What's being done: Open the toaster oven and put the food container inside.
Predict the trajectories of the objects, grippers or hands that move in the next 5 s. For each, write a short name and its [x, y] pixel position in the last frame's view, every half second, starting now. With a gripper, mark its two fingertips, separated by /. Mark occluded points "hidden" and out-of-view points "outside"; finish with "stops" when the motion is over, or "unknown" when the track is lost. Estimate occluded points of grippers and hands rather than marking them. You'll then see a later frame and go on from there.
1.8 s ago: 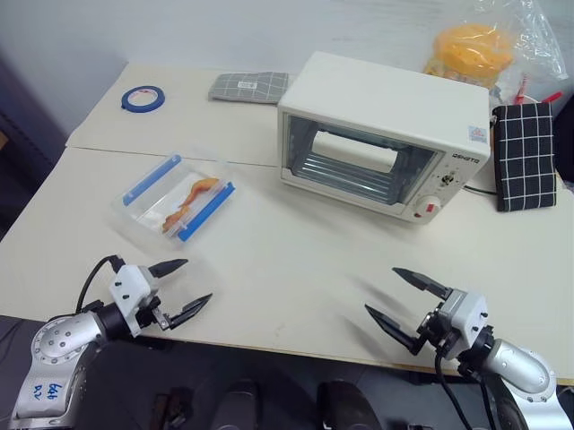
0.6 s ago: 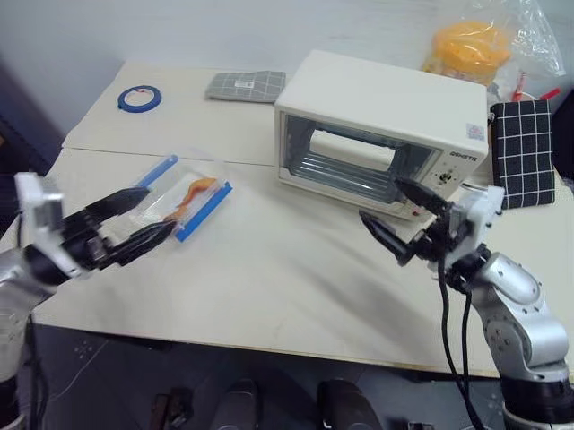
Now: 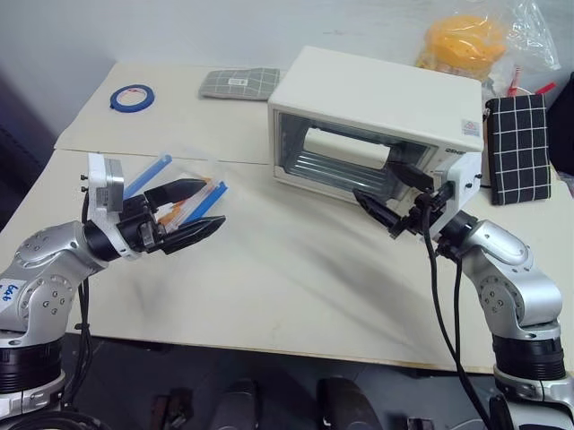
clear food container with blue clips: [171, 201] [171, 201] [171, 201] [171, 201] [171, 201] [171, 201] [171, 201] [168, 203] [166, 206] [172, 205] [168, 215]
glass toaster oven door with white handle: [346, 159] [340, 182] [342, 185] [336, 213] [328, 225] stops
left gripper: [207, 183]/[226, 218] [203, 163]/[220, 188] [262, 127]/[265, 135] [289, 182]/[289, 186] [297, 219]/[299, 230] [231, 225]/[233, 235] [147, 225]/[148, 232] [129, 207]/[130, 214] [130, 180]/[132, 185] [147, 208]/[149, 214] [135, 223]/[137, 228]
right gripper: [387, 163]/[352, 189] [371, 208]/[343, 244] [372, 212]/[344, 250] [399, 253]/[368, 291] [423, 247]/[386, 282] [398, 236]/[369, 277] [362, 227]/[343, 276] [354, 228]/[337, 278] [363, 234]/[343, 283] stops

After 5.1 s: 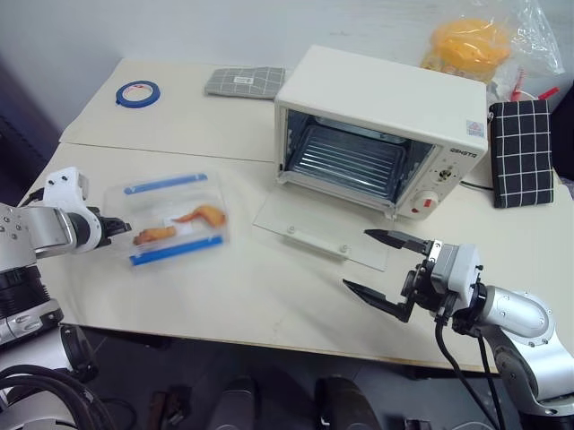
clear food container with blue clips: [167, 218] [181, 187] [303, 198] [340, 205] [337, 206] [343, 207] [341, 200] [346, 174] [349, 159] stops
left gripper: [130, 225]/[132, 229] [139, 182]/[140, 187] [256, 179]/[257, 183] [297, 175]/[298, 180] [290, 167]/[291, 170] [263, 216]/[264, 219] [299, 220]/[299, 223] [311, 176]/[311, 180] [312, 164]/[312, 167] [241, 205]/[242, 210] [203, 214]/[208, 227]
right gripper: [364, 231]/[343, 279] [396, 228]/[368, 272] [426, 249]/[390, 287] [435, 255]/[392, 290] [424, 256]/[385, 291] [360, 276]/[351, 287] [360, 248]/[357, 252] [378, 204]/[375, 208] [391, 193]/[389, 197] [399, 252]/[397, 255] [372, 251]/[369, 256]

